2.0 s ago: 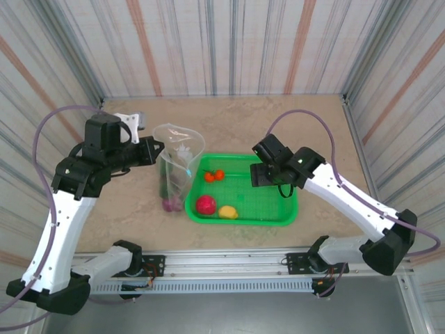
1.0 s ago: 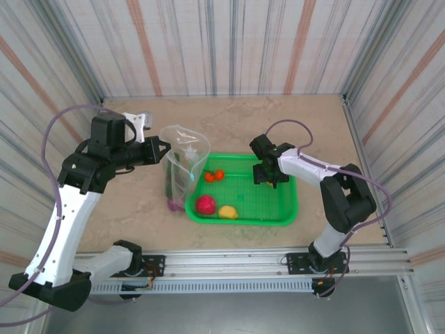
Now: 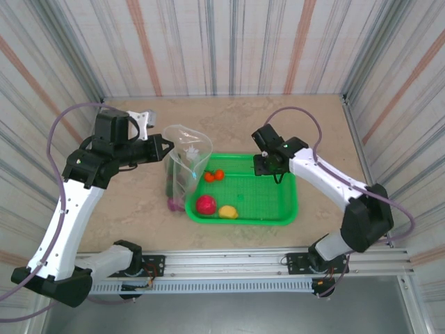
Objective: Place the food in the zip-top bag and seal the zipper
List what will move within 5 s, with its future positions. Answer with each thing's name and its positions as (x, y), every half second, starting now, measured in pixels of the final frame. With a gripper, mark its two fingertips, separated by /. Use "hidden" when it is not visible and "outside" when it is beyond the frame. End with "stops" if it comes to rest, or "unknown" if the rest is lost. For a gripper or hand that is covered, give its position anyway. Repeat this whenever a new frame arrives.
clear zip-top bag: (186, 164) (189, 166) (191, 168) (190, 169) (190, 170) (190, 170) (190, 170) (185, 168) (179, 167) stops
small orange fruit: hidden hidden (209, 145) (198, 159) (194, 169) (187, 175) (182, 177) (180, 178) (180, 180) stops
robot's left gripper: (173, 146)/(173, 146) (178, 149)/(178, 149) (183, 150)/(183, 150) (183, 150)/(183, 150) (183, 150)/(183, 150) (182, 150)/(182, 150) (180, 151)/(181, 151) (167, 149)/(168, 149) (164, 148)/(164, 148) stops
robot's right gripper: (258, 169)/(271, 167) (243, 140)/(258, 137) (202, 150)/(215, 147) (191, 163)/(205, 160) (181, 176)/(201, 170) (187, 170)/(195, 168) (192, 153)/(200, 151) (221, 166)/(236, 163) (206, 187)/(225, 183) (199, 199)/(216, 197) (197, 204)/(215, 203)

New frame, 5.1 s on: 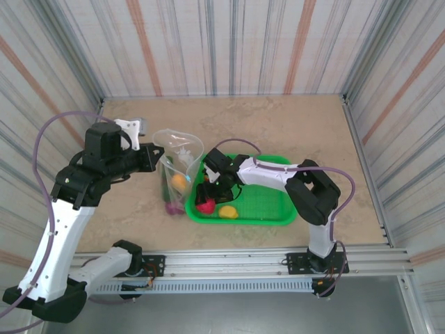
clear zip-top bag: (178, 168) (178, 168) (180, 168) (185, 168) stops
red apple: (206, 205) (207, 205) (215, 191) (224, 161) (218, 142) (203, 154) (197, 168) (189, 185) (187, 190) stops
green vegetable: (168, 166) (168, 166) (170, 166) (175, 167) (178, 167) hidden hidden hidden hidden hidden hidden
robot's left gripper: (163, 151)/(163, 151) (163, 151)/(164, 151) (165, 150)/(165, 150) (175, 151)/(176, 151) (182, 149)/(182, 149) (184, 149)/(184, 149) (184, 149)/(184, 149) (184, 150)/(184, 150) (183, 150)/(183, 150) (180, 149)/(180, 149) (174, 149)/(175, 149)
robot's right gripper: (197, 204)/(214, 203) (199, 205)/(212, 205) (204, 191)/(218, 191) (225, 160)/(240, 160) (209, 137)/(225, 135) (192, 149)/(209, 147) (185, 167)/(202, 164) (181, 174)/(203, 169) (193, 163)/(198, 162) (210, 148)/(216, 147) (233, 169)/(260, 165)

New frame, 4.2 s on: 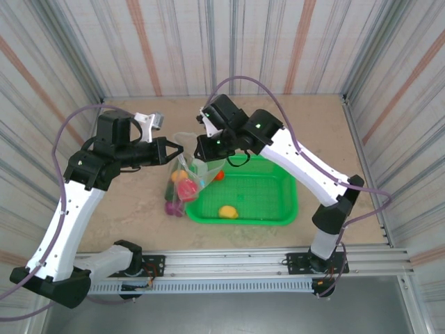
yellow lemon: (228, 212) (228, 212) (228, 212) (228, 212) (227, 212) (225, 212) (233, 195) (241, 165) (221, 144) (199, 154) (193, 173)
robot's left gripper: (182, 150)/(182, 150) (177, 150)/(178, 150) (172, 149)/(172, 149) (170, 149)/(170, 149) (168, 149)/(169, 149) (169, 149)/(169, 149) (171, 149)/(171, 149) (177, 149)/(178, 149) stops
robot's right gripper: (196, 156)/(201, 156) (221, 153)/(242, 150) (239, 180)/(266, 177) (223, 197)/(248, 197) (214, 210)/(238, 211) (216, 213)/(232, 214) (223, 198)/(239, 198) (237, 163)/(253, 164) (219, 138)/(235, 136) (186, 160)/(201, 155) (181, 170)/(197, 167)

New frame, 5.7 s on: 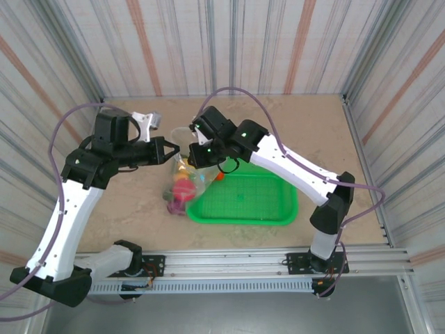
clear zip-top bag: (189, 171) (185, 172) (169, 168) (163, 171) (167, 168) (166, 169) (168, 169) (169, 169) (172, 169) (175, 170) (178, 172)
small orange fruit: (181, 179) (179, 184) (172, 178) (159, 184) (171, 178) (165, 182) (169, 181) (168, 181) (170, 181) (173, 181) (176, 181)
red apple: (184, 190) (178, 198) (177, 193) (168, 196) (177, 192) stops
yellow lemon: (186, 167) (181, 175) (170, 169) (158, 175) (168, 168) (164, 171) (166, 171) (166, 171) (169, 171) (172, 172) (175, 172)
pair of small tomatoes: (214, 176) (216, 176) (216, 176) (216, 176) hidden (216, 176) hidden (213, 171) (216, 167) (206, 165) (195, 162)
purple onion: (176, 207) (165, 209) (168, 206) (157, 211) (168, 206) (162, 208) (165, 208) (163, 208) stops
dark green avocado: (170, 196) (163, 194) (160, 194) (150, 198) (160, 194) (155, 196) (159, 196) (158, 196) (159, 196) stops
green vegetable: hidden (175, 166) (159, 164) (149, 170) (157, 164) (154, 168) (157, 167) (157, 166) (159, 166) (163, 167) (166, 168)
dark maroon fruit: hidden (169, 185) (162, 182) (151, 186) (161, 182) (157, 184) (160, 183) (160, 183) (161, 184) (163, 183) (165, 182)
robot's left gripper: (178, 149)/(178, 149) (169, 150)/(169, 150) (148, 149)/(148, 149) (146, 149)/(146, 149) (146, 149)/(146, 149) (146, 149)/(146, 149) (149, 149)/(149, 149) (150, 150)/(150, 150) (156, 148)/(156, 148) (168, 150)/(168, 150) (171, 149)/(171, 149)
robot's right gripper: (190, 163)/(195, 162) (204, 141)/(209, 140) (221, 164)/(242, 162) (214, 180)/(237, 174) (209, 182)/(231, 173) (208, 181)/(226, 174) (211, 178)/(223, 174) (214, 177)/(221, 175) (225, 165)/(232, 163) (238, 144)/(245, 142) (213, 139)/(221, 136)

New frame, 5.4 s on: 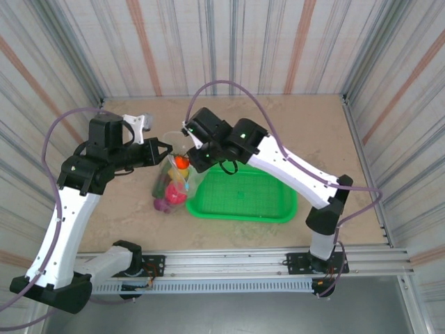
clear zip-top bag: (180, 173) (181, 173) (181, 173) (181, 173) (181, 173) (180, 172) (179, 172) (182, 173) (192, 176) (198, 180) (202, 181)
green plastic basket: (242, 186) (242, 186) (242, 186) (242, 186) (242, 186) (242, 184) (243, 174) (234, 137) (231, 119) stops
small orange fruit: (178, 181) (177, 181) (176, 181) (175, 182) (175, 182) (175, 182) (175, 180) (178, 182) (186, 184) (193, 187) (196, 189)
red apple: (176, 193) (175, 195) (174, 196) (174, 197) (174, 198) (175, 198) (178, 198) (184, 199) (193, 200) (199, 202) (200, 204)
yellow lemon: (178, 173) (178, 173) (178, 173) (178, 173) (178, 174) (178, 175) (178, 175) (181, 178) (187, 181) (193, 184) (197, 185)
pair of small tomatoes: (187, 161) (186, 169) (185, 177) (184, 184) (184, 184) (184, 185) (185, 185) (189, 185) (200, 188) (206, 191) (209, 193)
purple onion: (162, 205) (161, 205) (161, 206) (160, 206) (160, 206) (162, 207) (167, 210) (174, 213) (177, 213) stops
dark green avocado: (161, 192) (160, 192) (159, 193) (159, 193) (159, 193) (159, 194) (162, 198) (167, 201) (175, 200) (179, 198) (181, 198)
green vegetable: (169, 169) (170, 168) (171, 166) (172, 165) (171, 165) (171, 165) (168, 167) (170, 171) (175, 174) (182, 175) (187, 174)
dark maroon fruit: (166, 182) (166, 182) (166, 182) (165, 182) (165, 182) (166, 183) (166, 185) (170, 190) (171, 192) (173, 192) (177, 191)
robot's left gripper: (171, 149)/(171, 149) (172, 149)/(172, 149) (172, 150)/(172, 150) (172, 151)/(172, 151) (168, 152)/(168, 152) (167, 153)/(167, 153) (164, 153)/(165, 153) (165, 153)/(165, 153) (182, 151)/(183, 151) (205, 156)/(205, 156) (215, 158)/(215, 158)
robot's right gripper: (193, 162)/(200, 157) (183, 175)/(195, 169) (190, 167)/(193, 165) (198, 150)/(200, 149) (235, 168)/(242, 167) (239, 222)/(251, 217) (243, 224)/(257, 220) (225, 172)/(240, 174) (229, 142)/(243, 144) (230, 167)/(235, 152) (232, 194)/(230, 179)

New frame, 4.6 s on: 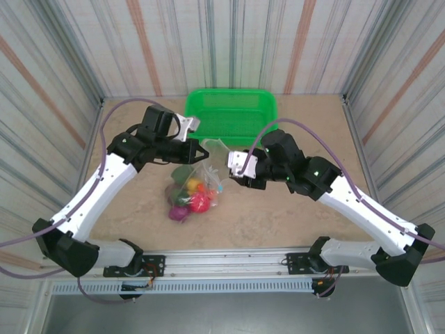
clear zip-top bag: (199, 180) (203, 182) (222, 188) (237, 200) (239, 200) (239, 200) (237, 195) (229, 188) (217, 184) (213, 184) (214, 185)
small orange fruit: (194, 188) (196, 189) (219, 191) (225, 193) (225, 193) (225, 193) (225, 192) hidden (209, 192) stops
red apple: (200, 202) (200, 204) (218, 206) (234, 214) (234, 214) (234, 214) (235, 213) hidden (207, 183) stops
yellow lemon: (195, 184) (198, 185) (224, 186) (243, 185) (240, 187) (240, 188) (240, 186) (234, 186) (222, 191) (218, 195) (218, 197)
pair of small tomatoes: (207, 191) (209, 193) (227, 198) (246, 206) (246, 206) (246, 206) (244, 200) (238, 189) (227, 183) (223, 182) (223, 183)
purple onion: (179, 213) (179, 212) (195, 202) (200, 205) (200, 205) (200, 205) (201, 205) hidden (182, 198) stops
dark green avocado: (180, 198) (181, 198) (207, 193) (220, 206) (220, 206) (220, 206) (220, 205) hidden (195, 193) stops
green vegetable: (183, 175) (188, 174) (216, 173) (223, 177) (223, 177) (223, 177) (222, 177) (220, 177) hidden hidden hidden
dark maroon fruit: (174, 192) (177, 191) (200, 184) (204, 186) (204, 186) (204, 186) (204, 186) (203, 185) hidden hidden hidden
robot's left gripper: (207, 156)/(208, 156) (219, 157)/(220, 157) (240, 151)/(250, 155) (209, 159)/(220, 166) (242, 224)/(243, 244) (265, 224)/(263, 239) (266, 218)/(266, 218) (236, 178)/(236, 178) (216, 166)/(216, 166) stops
robot's right gripper: (232, 177)/(234, 161) (230, 194)/(228, 180) (224, 186)/(224, 185) (234, 169)/(234, 169) (284, 147)/(287, 147) (280, 149)/(283, 150) (278, 152)/(281, 152) (269, 138)/(273, 137) (230, 150)/(232, 142) (218, 167)/(219, 156) (216, 167)/(217, 158)

